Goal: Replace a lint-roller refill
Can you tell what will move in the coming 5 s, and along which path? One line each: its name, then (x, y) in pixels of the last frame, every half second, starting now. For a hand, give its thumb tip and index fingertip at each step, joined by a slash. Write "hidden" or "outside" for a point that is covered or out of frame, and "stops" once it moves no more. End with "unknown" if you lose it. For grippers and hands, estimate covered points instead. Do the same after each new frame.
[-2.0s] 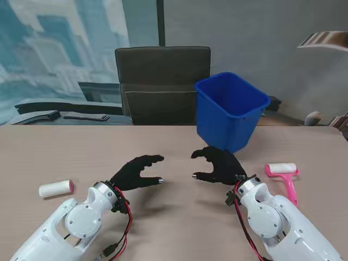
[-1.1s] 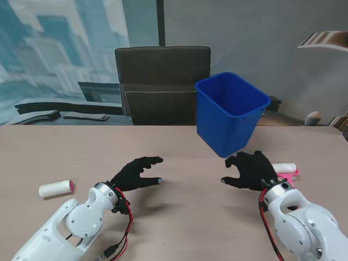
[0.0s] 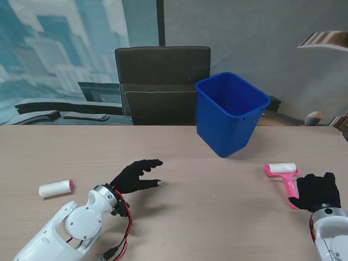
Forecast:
pink lint-roller handle: (287, 182) (287, 182) (286, 181) (278, 175) (266, 177) (241, 168) (213, 168) (191, 169) (186, 172) (187, 175) (184, 175)
white lint roll with pink ends: (282, 168) (282, 168) (280, 168) (269, 165) (254, 172) (227, 165) (198, 167) (175, 168) (171, 170) (172, 177) (168, 177)
left hand: (161, 183)/(162, 163) (162, 183)/(163, 164) (162, 184)/(163, 164) (163, 184)/(163, 164) (163, 184)/(164, 165) (166, 182)/(165, 165) (166, 173)/(169, 170) (167, 167)/(172, 174) (172, 171)/(175, 181) (176, 182)/(173, 185) (175, 183)/(171, 181)
right hand: (289, 199)/(299, 180) (288, 196)/(299, 178) (281, 191)/(289, 175) (281, 191)/(280, 174) (273, 190)/(271, 171) (253, 182)/(247, 162) (225, 179)/(218, 161) (203, 177)/(195, 161) (196, 181)/(187, 163) (194, 181)/(185, 163) (190, 183)/(181, 165)

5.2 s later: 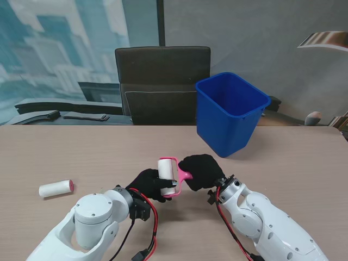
pink lint-roller handle: (183, 176) (182, 179) (181, 183) (180, 186) (177, 193) (174, 199) (173, 194) (177, 184) (184, 167) (172, 158) (162, 157)
white lint roll with pink ends: (167, 177) (168, 178) (168, 179) (167, 181) (167, 182) (167, 182) (167, 180) (170, 172) (177, 156) (167, 148) (159, 145)
left hand: (175, 183)/(170, 180) (172, 189)/(168, 175) (170, 194)/(167, 171) (169, 196)/(167, 172) (167, 197)/(165, 172) (164, 197)/(165, 171) (165, 193)/(164, 169) (160, 183)/(158, 161) (151, 172)/(149, 151) (163, 175)/(158, 157) (170, 169)/(159, 155)
right hand: (188, 183)/(180, 165) (185, 183)/(180, 163) (182, 182)/(178, 160) (172, 183)/(167, 163) (169, 188)/(162, 169) (173, 191)/(164, 170) (175, 188)/(163, 168) (178, 179)/(168, 161) (182, 165)/(176, 147) (171, 158)/(168, 138) (162, 155)/(161, 135)

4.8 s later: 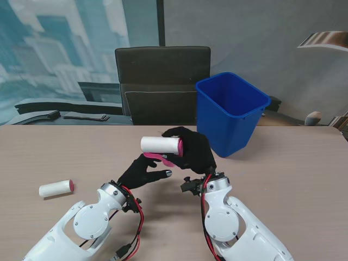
pink lint-roller handle: (165, 156) (155, 158) (148, 165) (148, 174) (149, 180) (149, 178) (152, 176) (151, 176) (150, 178) stops
white lint roll with pink ends: (162, 145) (156, 144) (156, 153) (160, 164) (162, 172) (163, 170) (164, 169) (164, 171) (164, 172) (164, 173) (165, 175)
left hand: (170, 173)/(160, 156) (169, 162)/(156, 152) (162, 173)/(154, 162) (159, 187)/(151, 170) (158, 195)/(152, 176) (161, 190)/(154, 173) (168, 186)/(156, 167) (167, 187)/(156, 168) (164, 186)/(157, 170) (162, 188)/(157, 172) (161, 189)/(157, 174)
right hand: (164, 156)/(163, 135) (158, 155)/(158, 134) (159, 166)/(158, 145) (163, 176)/(160, 156) (160, 181)/(162, 159) (160, 179)/(163, 157) (160, 178)/(163, 157) (160, 179)/(163, 158) (160, 183)/(159, 160) (159, 187)/(154, 162) (159, 189)/(157, 163)

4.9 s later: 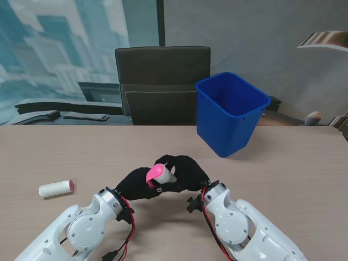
white lint roll with pink ends: (165, 175) (167, 173) (167, 176) (167, 178) (166, 179) (165, 177) (165, 178) (168, 180) (170, 181) stops
left hand: (161, 190)/(157, 174) (163, 188)/(157, 171) (163, 189)/(159, 170) (163, 189)/(160, 169) (163, 189)/(159, 169) (160, 190)/(156, 170) (160, 192)/(156, 171) (163, 192)/(159, 171) (165, 192)/(162, 171) stops
right hand: (158, 190)/(156, 163) (160, 187)/(160, 162) (162, 190)/(162, 164) (164, 191)/(163, 165) (164, 191)/(162, 165) (160, 191)/(158, 165) (160, 193)/(159, 165) (163, 195)/(162, 167) (167, 197)/(166, 168) (169, 198)/(167, 169) (170, 197)/(166, 170)

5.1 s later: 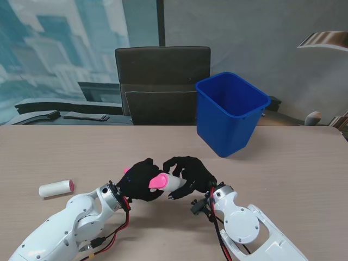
pink lint-roller handle: (148, 179) (149, 179) (148, 176) (147, 176) (147, 177) (147, 176) (147, 176) (147, 176) (144, 171) (152, 164) (157, 158)
white lint roll with pink ends: (171, 183) (186, 169) (203, 156) (216, 133) (238, 100) (240, 86) (237, 86) (233, 116) hidden hidden hidden
left hand: (163, 190)/(164, 173) (165, 184)/(170, 179) (164, 182)/(168, 175) (162, 183)/(166, 176) (163, 183)/(166, 177) (163, 184)/(166, 177) (163, 183)/(166, 177) (163, 183)/(166, 177) (161, 179)/(164, 172) (166, 170)/(168, 164) (172, 160)/(176, 157)
right hand: (170, 197)/(165, 170) (188, 182)/(183, 161) (198, 166)/(200, 146) (207, 147)/(214, 123) (231, 113)/(239, 91) (234, 99)/(242, 78) (231, 99)/(240, 79) (227, 102)/(234, 80) (225, 101)/(234, 74) (201, 141)/(203, 116) (177, 174)/(179, 151)

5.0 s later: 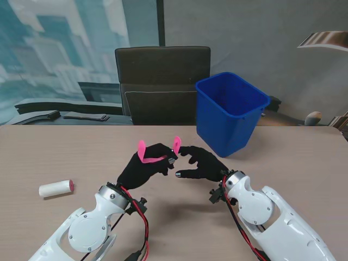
pink lint-roller handle: (157, 158) (158, 156) (161, 155) (163, 155) (164, 154) (163, 153) (162, 153) (162, 153) (164, 151) (170, 146) (177, 144)
left hand: (172, 160)/(176, 157) (173, 154)/(178, 151) (176, 152)/(181, 149) (178, 152)/(183, 149) (179, 152)/(184, 148) (179, 154)/(184, 147) (179, 158)/(183, 143) (179, 162)/(180, 139) (175, 165)/(172, 132) (168, 166)/(164, 130) (153, 165)/(147, 128)
right hand: (177, 174)/(179, 151) (159, 183)/(159, 171) (153, 183)/(158, 171) (149, 186)/(157, 170) (151, 188)/(159, 170) (156, 181)/(163, 167) (161, 176)/(166, 162) (166, 170)/(170, 157) (172, 161)/(178, 151) (180, 154)/(187, 145) (188, 150)/(196, 141)

